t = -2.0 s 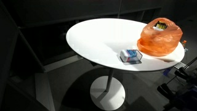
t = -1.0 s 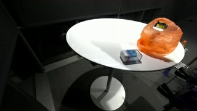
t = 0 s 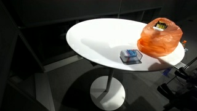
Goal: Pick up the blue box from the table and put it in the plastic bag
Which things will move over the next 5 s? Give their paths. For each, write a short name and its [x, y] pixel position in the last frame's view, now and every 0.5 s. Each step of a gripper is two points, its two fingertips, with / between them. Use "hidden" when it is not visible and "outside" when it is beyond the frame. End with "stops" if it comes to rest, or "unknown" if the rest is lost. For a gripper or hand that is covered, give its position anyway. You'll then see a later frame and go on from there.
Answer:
blue and white box: [131, 55] [131, 55] [131, 55] [131, 55] [131, 55] [131, 55] [131, 55] [131, 55] [131, 55] [130, 55] [130, 44]
gripper: outside outside outside/[154, 2] [130, 14]/[142, 17] [126, 30]/[138, 35] [126, 42]/[137, 48] [127, 47]/[139, 54] [128, 50]/[140, 57] [129, 49]/[141, 57] [131, 51]/[139, 57] [131, 45]/[137, 50]

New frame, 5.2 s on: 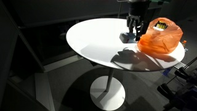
blue and white box: [130, 38] [136, 12] [148, 7] [152, 13] [154, 19] [157, 22] [160, 25] [162, 26] [164, 25] stops
orange plastic bag: [160, 38] [160, 38] [160, 38] [160, 38] [160, 39] [159, 40] [159, 42] stops
gripper: [131, 36]/[137, 41] [138, 11]/[143, 16] [152, 3]/[155, 8] [155, 12]/[158, 17] [154, 21]/[158, 27] [159, 24]/[163, 30] [162, 27]/[167, 33] [164, 27]/[169, 33] [165, 26]/[170, 32] stops

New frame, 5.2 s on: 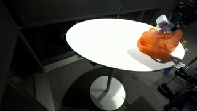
blue and white box: [165, 24] [164, 26] [149, 43] [150, 43] [150, 43] [150, 43] [150, 43] [150, 43] [150, 43] [150, 43] [147, 39]
gripper: [167, 26]/[171, 32] [167, 28]/[171, 33] [167, 26]/[175, 33] [166, 27]/[175, 34] [166, 31]/[180, 38] [160, 29]/[175, 37] [152, 31]/[165, 37] [149, 34]/[162, 40] [148, 35]/[161, 41] [149, 39]/[155, 43] [147, 36]/[153, 39]

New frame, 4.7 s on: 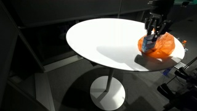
blue and white box: [149, 43] [146, 34] [147, 22] [153, 17] [154, 21] [153, 26] [154, 30] [154, 32] [152, 34] stops
gripper: [148, 39]/[154, 42] [146, 30]/[152, 32] [148, 16]/[153, 17] [154, 11]/[160, 12] [155, 16]/[161, 17] [153, 22]/[158, 23] [156, 25]/[161, 25] [154, 27]/[160, 27] [152, 28]/[157, 28] [149, 28]/[156, 29] [153, 18]/[167, 16]

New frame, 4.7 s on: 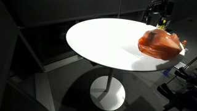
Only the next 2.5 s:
gripper: [149, 25]/[160, 26] [157, 10]/[173, 5] outside outside outside outside

